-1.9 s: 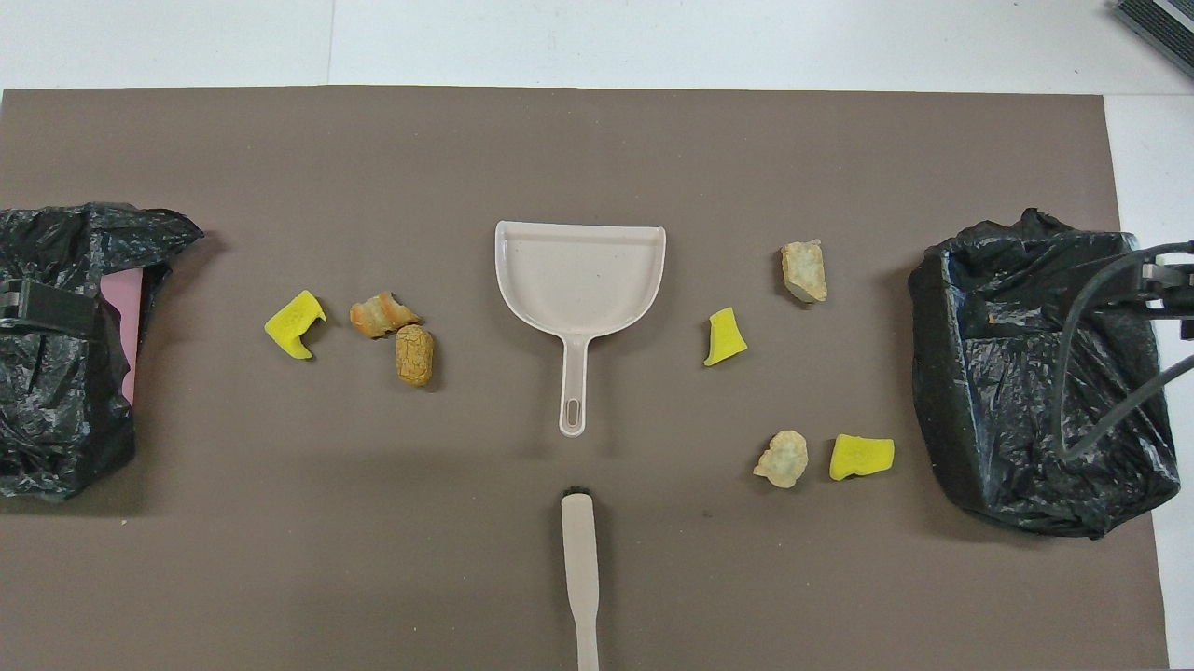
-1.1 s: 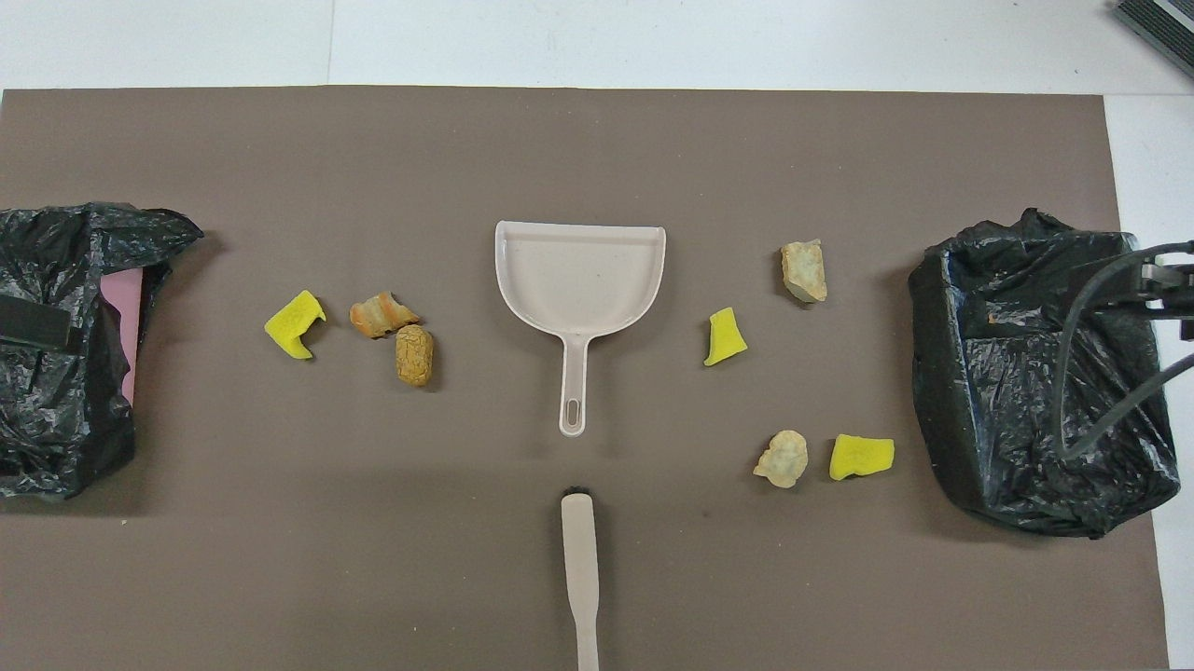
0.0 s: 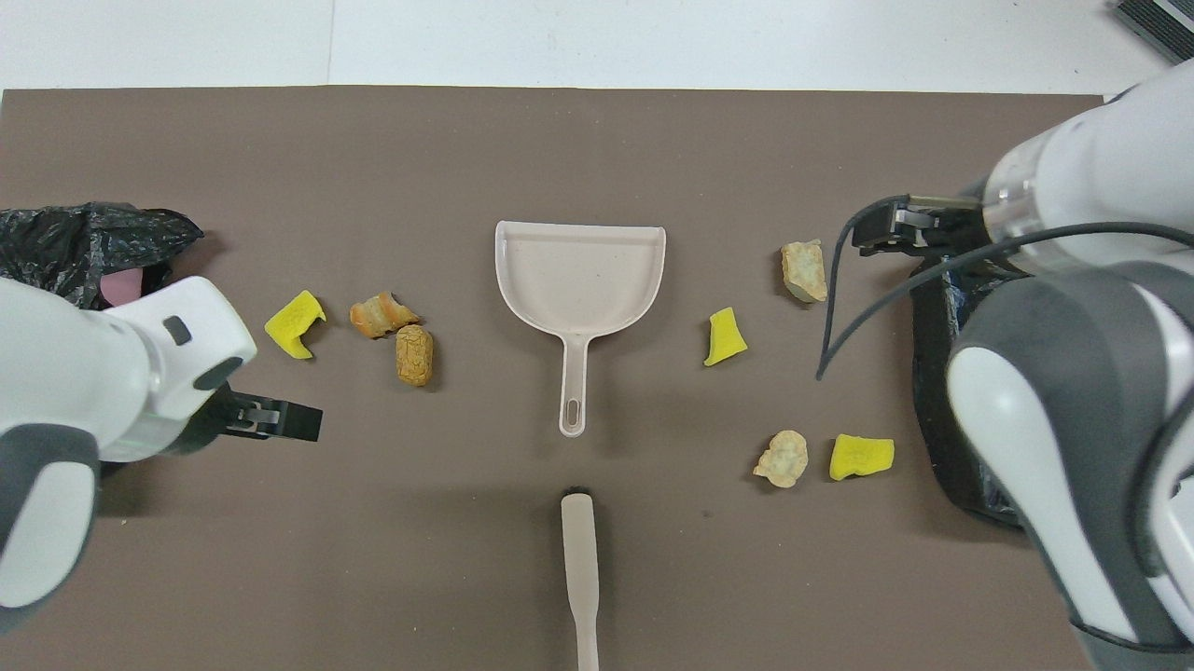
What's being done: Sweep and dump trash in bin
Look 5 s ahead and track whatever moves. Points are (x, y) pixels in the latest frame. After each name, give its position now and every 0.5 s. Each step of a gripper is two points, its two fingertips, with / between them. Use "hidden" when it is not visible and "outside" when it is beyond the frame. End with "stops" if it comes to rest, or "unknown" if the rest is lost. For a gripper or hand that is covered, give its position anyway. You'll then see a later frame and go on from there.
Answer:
beige dustpan: (578, 298) (578, 298) (578, 298) (578, 298) (579, 298) (583, 298) (587, 290) (590, 265) (594, 280) (598, 305) (597, 319)
beige hand brush: (582, 600) (582, 600) (582, 600) (582, 600) (582, 600) (582, 600) (581, 600) (576, 598) (478, 521) (352, 439) (277, 404)
robot's left gripper: (314, 425)/(227, 414) (407, 531)/(325, 515) (523, 598)/(447, 584) (604, 646)/(531, 634) (618, 649)/(549, 639) (602, 643)/(569, 639) (594, 642)/(572, 639) (577, 626)/(557, 625) (495, 550)/(474, 552) (360, 458)/(339, 461) (253, 419)/(233, 421)
robot's right gripper: (966, 259)/(869, 245) (770, 269)/(689, 256) (635, 320)/(561, 311) (603, 359)/(535, 354) (609, 375)/(542, 370) (601, 382)/(562, 378) (594, 380)/(571, 378) (646, 338)/(622, 344) (693, 319)/(677, 337) (705, 318)/(698, 340) (698, 314)/(696, 337)

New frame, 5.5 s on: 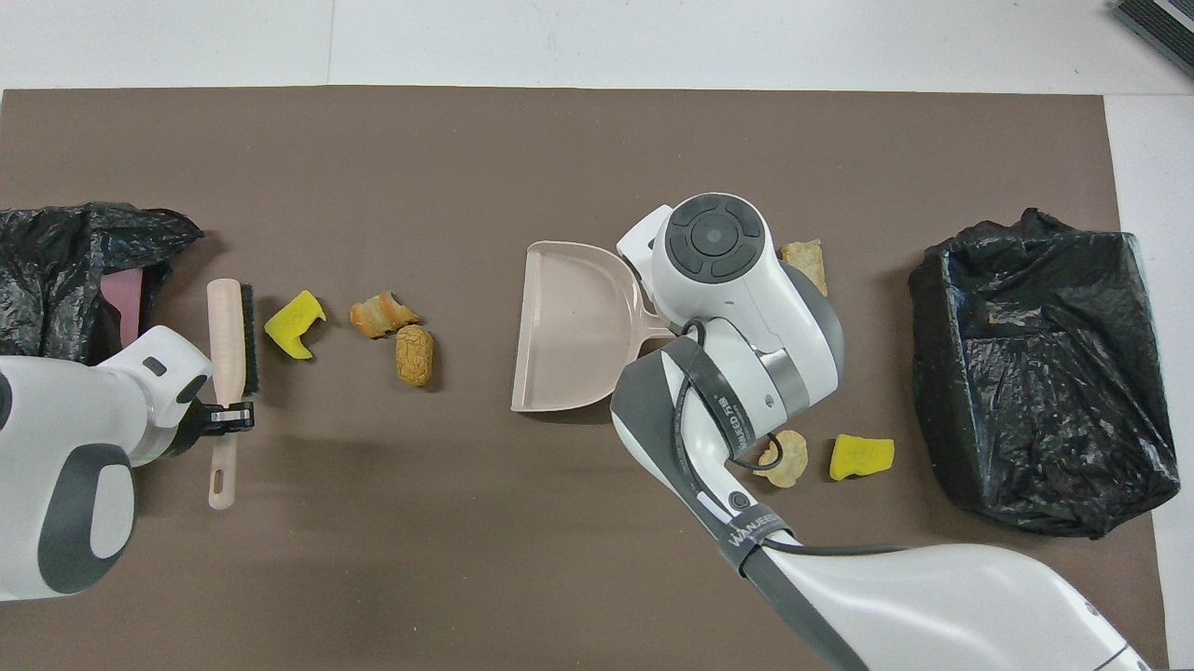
beige dustpan: (593, 328) (584, 335) (586, 335) (588, 335) (588, 335) (596, 331) (676, 292) (760, 270) (887, 291) (1050, 346) (1129, 394)
beige hand brush: (228, 388) (369, 380) (460, 389) (536, 394) (499, 368) (392, 359) (406, 391) (440, 428) (510, 488) (556, 539) (560, 541)
notched yellow sponge piece: (293, 324) (404, 302) (490, 308) (562, 312) (549, 291) (548, 288) (628, 247) (707, 225) (824, 252) (981, 315) (1049, 365)
striped orange pastry piece: (381, 315) (445, 309) (523, 303) (590, 298) (585, 293) (591, 288) (672, 250) (753, 226) (870, 245) (1024, 298) (1095, 347)
brown nugget: (414, 354) (422, 358) (523, 348) (612, 338) (612, 337) (621, 334) (705, 299) (792, 279) (921, 298) (1087, 348) (1139, 398)
robot's left gripper: (281, 414)/(262, 416) (394, 406)/(377, 408) (505, 421)/(488, 422) (556, 422)/(539, 423) (490, 394)/(472, 398) (409, 385)/(389, 390) (419, 422)/(399, 425) (489, 475)/(469, 478) (565, 559)/(546, 563) (583, 559)/(551, 566) (541, 454)/(471, 468)
robot's right gripper: (684, 318)/(683, 341) (683, 319)/(681, 342) (684, 319)/(683, 342) (686, 319)/(685, 342) (686, 319)/(685, 342) (687, 318)/(686, 341) (761, 276)/(759, 300) (917, 255)/(916, 282) (1100, 277)/(1103, 305) outside outside

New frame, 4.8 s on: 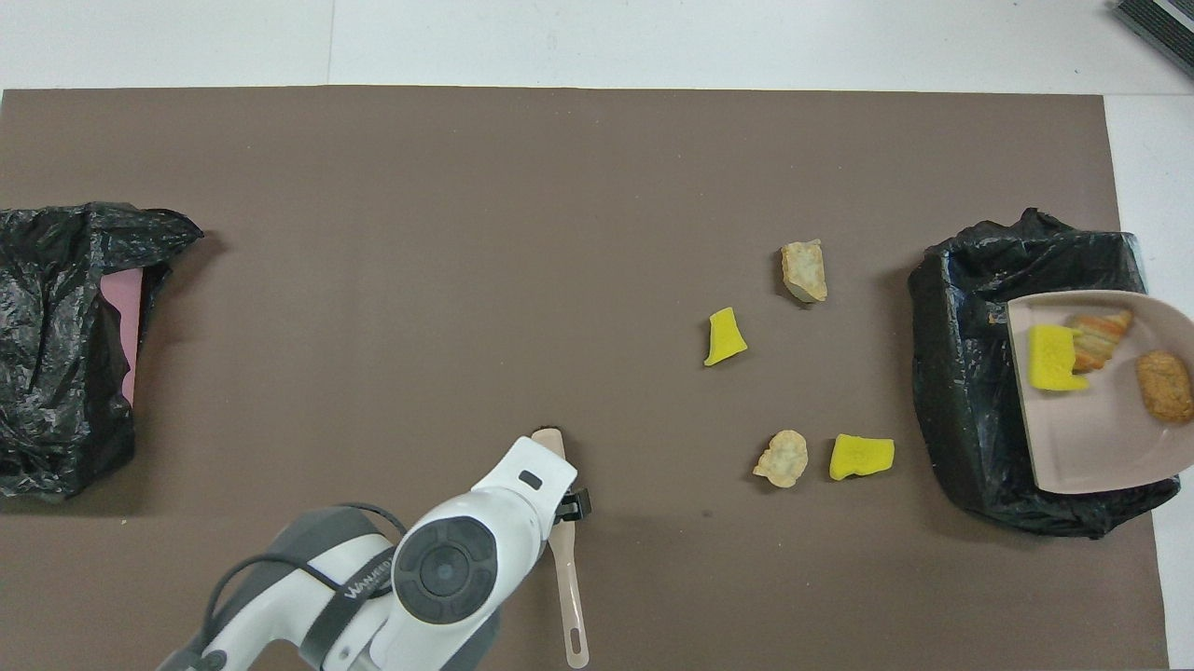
beige dustpan: (1125, 388) (1136, 406) (1160, 406) (1164, 401) (1188, 395) (1192, 378) (1192, 368) (1061, 289) (938, 225) (814, 189) (673, 200)
notched yellow sponge piece: (1056, 360) (1036, 374) (1024, 362) (1019, 362) (1019, 362) (1019, 361) (1019, 360) (1019, 360) hidden hidden (1019, 360)
striped orange pastry piece: (1099, 339) (1090, 360) (1077, 371) (1071, 369) (1070, 371) (1068, 372) (1065, 373) (1065, 373) hidden hidden (1065, 373)
brown nugget: (1164, 386) (1094, 419) (1022, 423) (1021, 423) (1021, 423) (1021, 423) (1021, 423) (1021, 423) hidden hidden (1021, 423)
robot's left gripper: (565, 492)/(499, 506) (474, 395)/(402, 406) (348, 336)/(269, 339) (219, 327)/(131, 320) (181, 316)/(87, 308) (191, 319)/(94, 306) (164, 336)/(62, 323) (163, 338)/(61, 325) (163, 338)/(61, 325) (173, 339)/(71, 325) (172, 342)/(72, 328)
robot's right gripper: outside outside outside outside outside outside outside outside (1037, 213)/(1023, 245) (812, 263)/(787, 280) (672, 283)/(646, 290)

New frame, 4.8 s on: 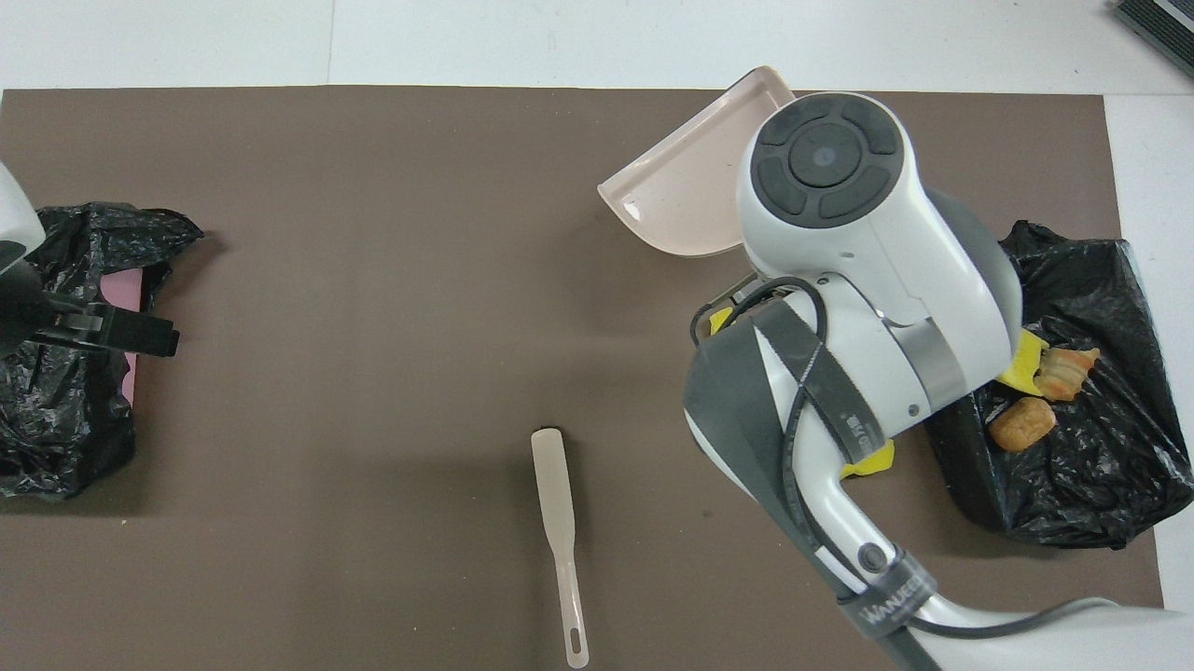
beige dustpan: (724, 188) (583, 222) (553, 253) (538, 263) (535, 257) (539, 255) stops
robot's left gripper: (172, 341)/(71, 327) (173, 344)/(73, 330) (173, 345)/(73, 331) (178, 347)/(78, 333) (182, 347)/(83, 333) (223, 324)/(129, 309) (359, 293)/(274, 278) (496, 296)/(419, 290) (570, 312)/(498, 313) (584, 338)/(546, 339) (554, 315)/(531, 316)
robot's right gripper: (721, 273)/(695, 284) (620, 307)/(596, 311) (585, 330)/(562, 334) (562, 335)/(539, 337) (573, 326)/(537, 328) (580, 347)/(521, 351) (584, 505)/(524, 516) (609, 577)/(555, 590) (599, 594)/(546, 605) (596, 607)/(552, 618) (585, 608)/(565, 613)

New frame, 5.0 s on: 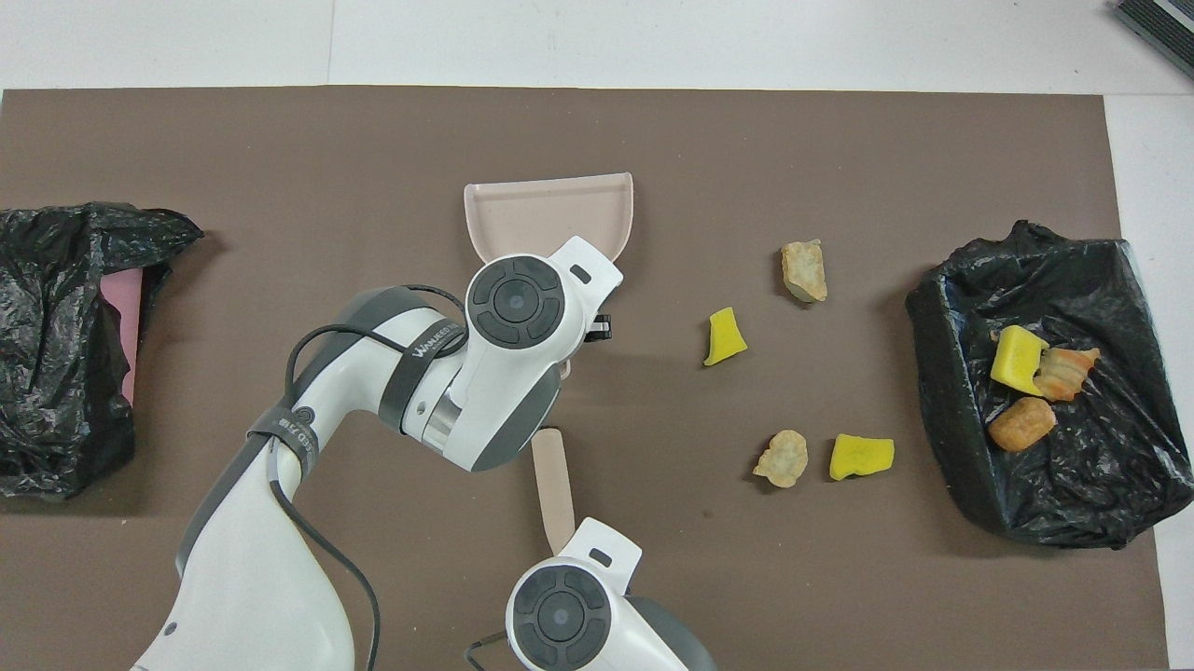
beige dustpan: (550, 252) (501, 239) (471, 262) (470, 321) (496, 330) (532, 352) (560, 376) (576, 389) (576, 384) (567, 366) (563, 354)
beige hand brush: (560, 541) (593, 519) (675, 502) (836, 510) (901, 549) (872, 536) (797, 467) (717, 418) (658, 413) (682, 378) (755, 328)
yellow sponge wedge: (724, 337) (724, 337) (724, 337) (724, 337) (724, 337) (724, 337) (724, 337) (702, 320) (670, 307) (656, 305) (651, 304)
yellow sponge chunk: (860, 455) (860, 455) (860, 455) (860, 455) (860, 455) (843, 452) (777, 407) (702, 366) (633, 359) (610, 347) (599, 335)
pale lumpy food scrap: (782, 458) (782, 458) (782, 458) (782, 458) (782, 458) (782, 458) (751, 448) (676, 417) (616, 411) (602, 399) (598, 388)
robot's left gripper: (558, 317)/(535, 319) (484, 306)/(459, 304) (417, 365)/(396, 351) (369, 374)/(355, 354) (381, 345)/(379, 320) (424, 363)/(424, 339) (459, 393)/(459, 369) (474, 408)/(473, 384) (474, 403)/(473, 379) (464, 389)/(461, 365) (467, 397)/(459, 374)
robot's right gripper: (585, 608)/(565, 613) (596, 593)/(575, 598) (714, 580)/(692, 580) (841, 581)/(818, 576) (906, 621)/(883, 612) (873, 616)/(852, 608) (792, 547)/(772, 540) (706, 480)/(687, 473) (631, 512)/(612, 508) (689, 453)/(668, 452) (808, 370)/(787, 372)

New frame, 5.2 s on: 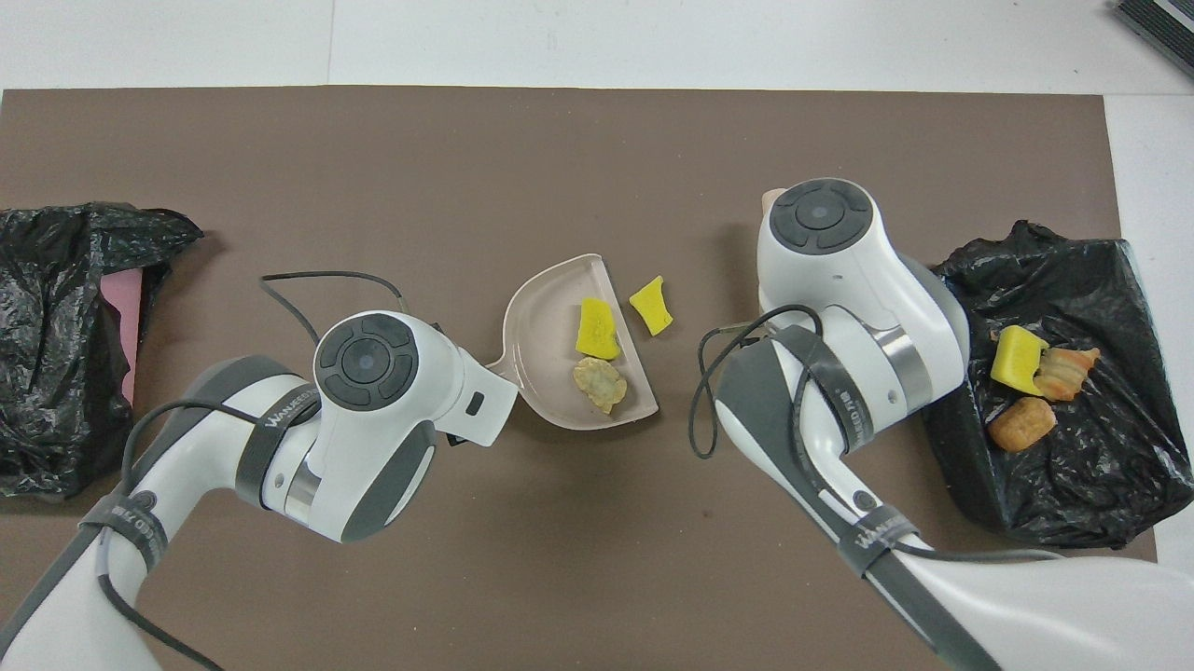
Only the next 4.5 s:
beige dustpan: (563, 350) (576, 365) (575, 365) (576, 362) (573, 357) (542, 337) (524, 326) (415, 298) (329, 282) (185, 298)
beige hand brush: (791, 308) (850, 287) (784, 304) (663, 357) (653, 361) (649, 355) (641, 369) (596, 484) (579, 558) (582, 569)
yellow sponge wedge: (651, 304) (651, 304) (651, 304) (585, 304) (577, 300) (550, 285) (536, 275) (425, 244) (336, 228) (194, 241)
yellow sponge chunk: (597, 330) (603, 341) (603, 343) (557, 348) (553, 348) (527, 329) (511, 320) (398, 298) (306, 287) (158, 300)
pale lumpy food scrap: (599, 384) (612, 393) (612, 395) (603, 393) (599, 393) (574, 376) (557, 370) (430, 353) (331, 347) (186, 364)
tan angular chunk: hidden (804, 270) (745, 292) (616, 346) (606, 352) (587, 335) (570, 326) (448, 303) (351, 292) (209, 308)
robot's left gripper: (469, 405)/(461, 383) (482, 423)/(472, 401) (479, 421)/(470, 399) (478, 411)/(470, 389) (472, 394)/(465, 371) (443, 377)/(437, 355) (393, 349)/(388, 326) (282, 341)/(279, 317) (176, 327)/(173, 300) (10, 349)/(6, 322)
robot's right gripper: (851, 351)/(829, 354) (884, 336)/(864, 341) (811, 363)/(792, 370) (701, 418)/(683, 425) (694, 430)/(675, 438) (681, 442)/(661, 447) (650, 494)/(628, 494) (597, 591)/(575, 591) (599, 645)/(578, 646) (599, 650)/(578, 650)

